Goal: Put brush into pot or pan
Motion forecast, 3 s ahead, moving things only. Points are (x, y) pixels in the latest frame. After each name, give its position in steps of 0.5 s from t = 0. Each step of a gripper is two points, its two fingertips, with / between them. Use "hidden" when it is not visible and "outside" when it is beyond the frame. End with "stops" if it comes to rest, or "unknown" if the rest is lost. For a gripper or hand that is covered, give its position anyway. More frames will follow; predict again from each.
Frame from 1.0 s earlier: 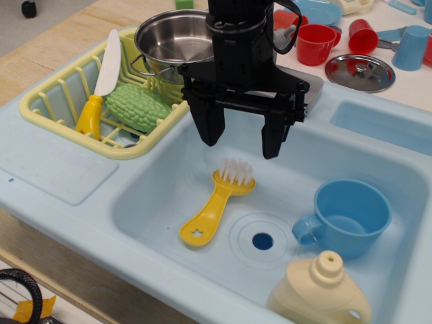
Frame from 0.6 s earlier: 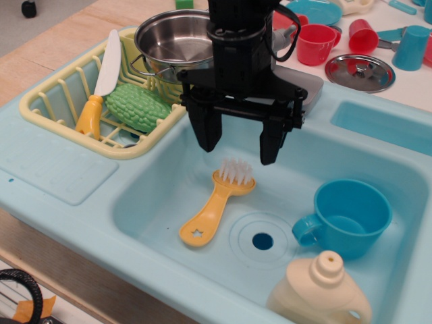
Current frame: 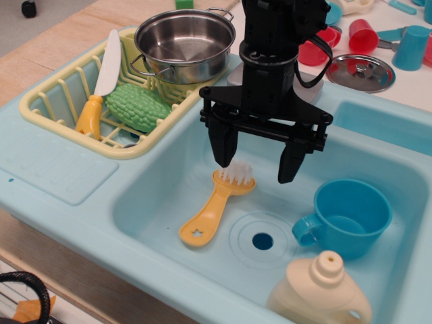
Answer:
yellow dish brush: (218, 201) (221, 204) (226, 213) (233, 216) (242, 197) (213, 133) (184, 70)
black robot gripper: (223, 166)/(284, 182) (212, 178)/(271, 192) (203, 196)/(261, 207) (213, 196)/(263, 206) (221, 178)/(271, 188) (191, 114)/(244, 124) (161, 51)/(217, 59)

